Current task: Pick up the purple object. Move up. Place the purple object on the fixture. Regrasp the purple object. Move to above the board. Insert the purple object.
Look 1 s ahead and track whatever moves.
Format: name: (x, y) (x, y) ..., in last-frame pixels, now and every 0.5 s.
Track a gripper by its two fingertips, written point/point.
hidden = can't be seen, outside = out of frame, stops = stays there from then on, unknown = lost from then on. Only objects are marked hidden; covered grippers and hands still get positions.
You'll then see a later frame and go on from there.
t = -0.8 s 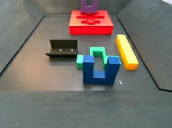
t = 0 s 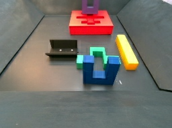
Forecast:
purple U-shaped block: (90, 5) (89, 7) (90, 11)
gripper: outside (80, 1)/(86, 2) (80, 7)/(86, 7)

